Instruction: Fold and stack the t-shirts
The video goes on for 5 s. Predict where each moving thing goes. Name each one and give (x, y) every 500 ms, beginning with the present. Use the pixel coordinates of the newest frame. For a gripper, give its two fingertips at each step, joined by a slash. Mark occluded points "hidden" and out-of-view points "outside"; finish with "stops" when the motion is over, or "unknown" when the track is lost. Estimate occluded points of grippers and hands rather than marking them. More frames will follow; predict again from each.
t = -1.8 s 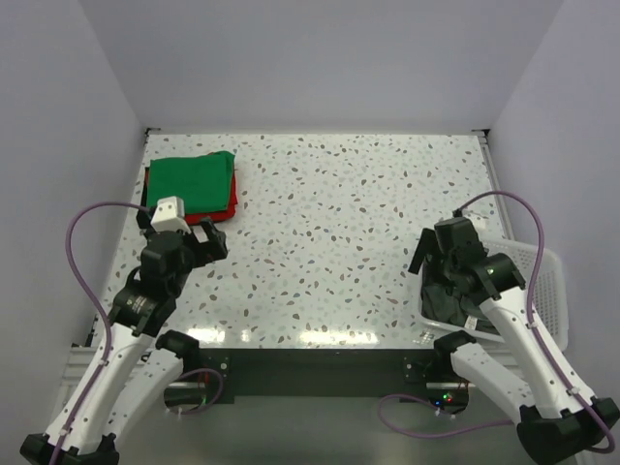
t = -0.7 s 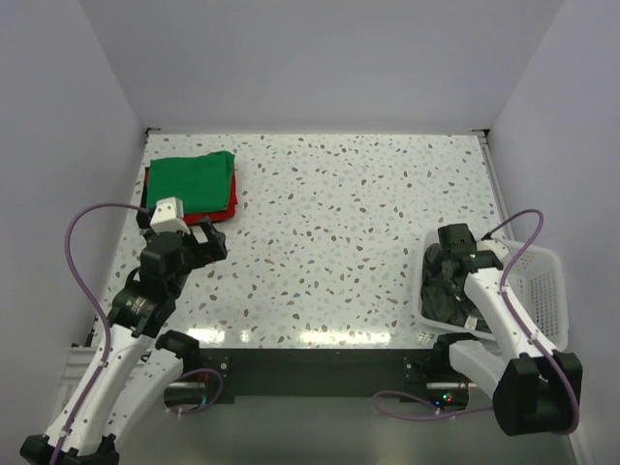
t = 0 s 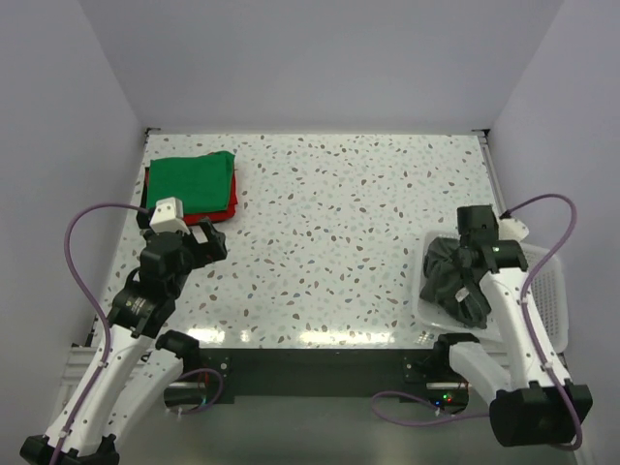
dark grey t-shirt: (457, 282) (489, 214) (419, 169) (358, 230) (325, 250) (325, 251) (325, 252) (325, 252) (325, 254) (315, 191) (310, 159)
robot's left gripper: (188, 242)/(223, 234) (188, 241)/(222, 234) (188, 241)/(222, 234) (188, 241)/(222, 234) (202, 240)/(236, 236) (242, 257)/(270, 256) (256, 258)/(282, 256) (275, 258)/(291, 257) (287, 248)/(287, 248) (266, 152)/(266, 152) (179, 103)/(179, 103)
robot's right gripper: (466, 265)/(466, 265) (502, 188)/(503, 189) (439, 157)/(439, 158) (361, 198)/(363, 199) (356, 251)/(382, 255) (346, 261)/(370, 264) (320, 242)/(341, 241) (324, 251)/(334, 250) (332, 250)/(332, 250) (382, 151)/(382, 151) (467, 111)/(467, 111)

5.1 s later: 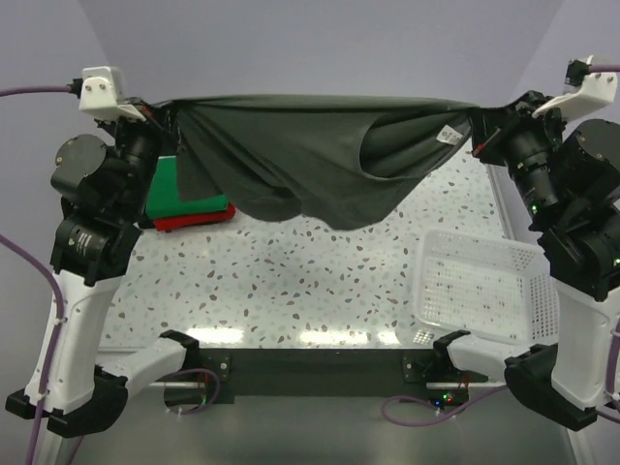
dark grey t-shirt: (310, 155) (310, 231) (311, 247) stops
robot's left gripper: (175, 99)/(175, 99) (255, 123)/(278, 126) (241, 193)/(267, 193) (227, 275)/(249, 271) (227, 270)/(245, 266) (230, 250)/(244, 246) (232, 246)/(240, 244) (227, 235)/(237, 233) (231, 241)/(241, 239) (229, 249)/(239, 246) (230, 247)/(236, 246)
robot's right gripper: (472, 106)/(472, 106) (410, 157)/(425, 161) (370, 187)/(394, 190) (354, 290)/(374, 291) (358, 297)/(369, 298) (371, 285)/(374, 285) (361, 284)/(378, 284) (326, 262)/(346, 263) (327, 268)/(344, 269) stops

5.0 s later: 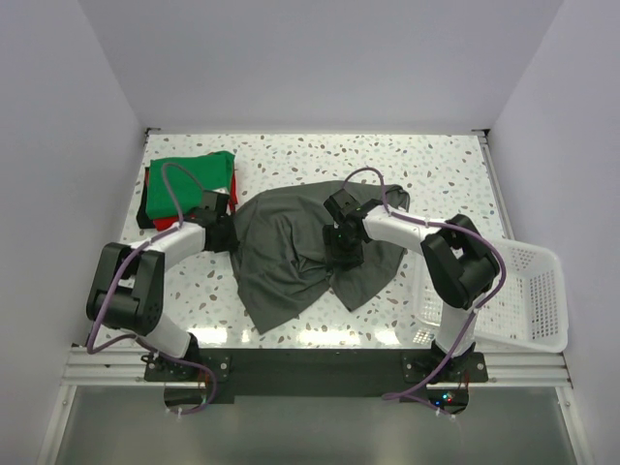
robot's left gripper: (231, 247)/(236, 246) (231, 239)/(231, 239) (214, 235)/(214, 235) (207, 227)/(210, 226) (209, 254)/(229, 248) (224, 270)/(237, 265) (230, 267)/(239, 263) (238, 263)/(238, 263) (225, 252)/(225, 252) (214, 253)/(214, 253) (212, 254)/(212, 254)
robot's right gripper: (328, 269)/(343, 269) (339, 271)/(340, 271) (361, 274)/(362, 274) (368, 274)/(368, 274) (365, 274)/(365, 274) (360, 273)/(361, 273) (358, 273)/(358, 273) (357, 272)/(359, 272) (362, 284)/(375, 284) (373, 312)/(383, 313) (377, 317)/(387, 317)

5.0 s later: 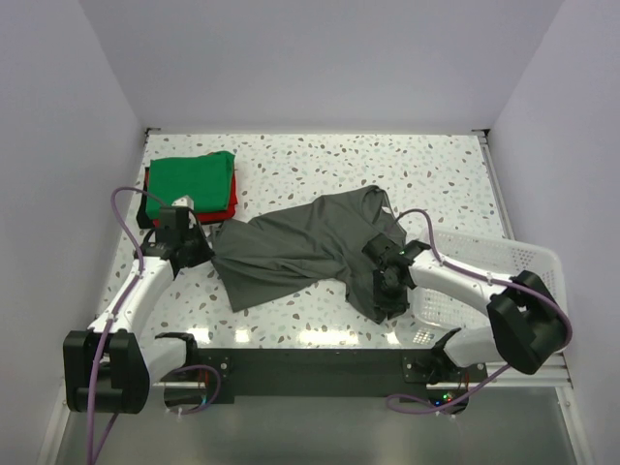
dark grey t-shirt: (314, 249) (314, 249) (306, 234) (308, 188) (321, 174) (314, 167) (307, 159) (302, 162) (316, 224) (319, 248) (319, 248)
robot's left gripper: (212, 254)/(212, 254) (213, 254)/(213, 254) (211, 223)/(211, 223) (165, 137)/(165, 137) (152, 109)/(152, 109) (205, 116)/(205, 116) (164, 95)/(164, 95) (101, 98)/(101, 98) (200, 133)/(200, 133) (207, 158)/(231, 150) (239, 229)/(264, 222)
robot's right gripper: (378, 317)/(387, 317) (377, 321)/(378, 321) (385, 237)/(385, 237) (460, 121)/(460, 121) (498, 98)/(498, 98) (425, 94)/(425, 94) (478, 56)/(478, 56) (502, 46)/(502, 46) (405, 85)/(405, 85) (366, 157)/(394, 161) (349, 206)/(379, 207)

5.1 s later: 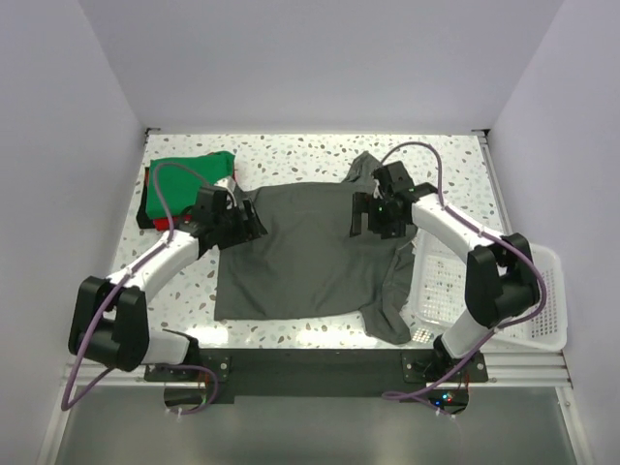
dark grey t-shirt: (319, 248) (319, 248) (323, 226) stops
robot's left gripper: (242, 240)/(266, 232) (259, 238)/(281, 230) (264, 205)/(287, 197) (258, 202)/(282, 195) (220, 248)/(237, 240) (208, 265)/(221, 257) (213, 261)/(220, 256) (218, 255)/(218, 255) (215, 258)/(215, 258) (208, 257)/(208, 257) (207, 257)/(207, 257)
robot's right gripper: (351, 233)/(381, 236) (354, 247)/(383, 252) (356, 225)/(383, 233) (352, 209)/(379, 216) (353, 206)/(380, 213) (356, 223)/(383, 229) (358, 232)/(386, 237) (373, 275)/(402, 275) (376, 291)/(398, 291) (377, 302)/(395, 301) (382, 308)/(382, 308)

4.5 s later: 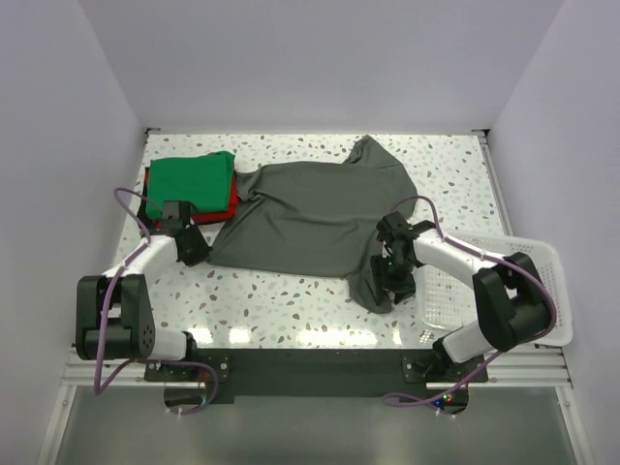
dark grey t-shirt: (323, 220) (322, 224) (320, 231) (317, 248) (315, 254) (317, 243) (314, 206) (310, 168) (307, 175) (310, 212) (318, 155)
robot's left gripper: (208, 257)/(208, 257) (207, 257)/(207, 257) (204, 259)/(204, 259) (198, 283)/(198, 283) (198, 292)/(198, 292) (203, 260)/(203, 260) (203, 218)/(203, 218) (185, 94)/(185, 94) (138, 67)/(138, 67) (184, 89)/(184, 89) (177, 64)/(177, 64)
robot's right gripper: (377, 303)/(394, 302) (382, 308)/(382, 308) (391, 317)/(391, 318) (393, 329)/(396, 329) (390, 321)/(390, 321) (393, 290)/(393, 290) (383, 242)/(383, 242) (399, 138)/(399, 139) (443, 118)/(443, 118) (412, 107)/(412, 107) (435, 74)/(435, 74)

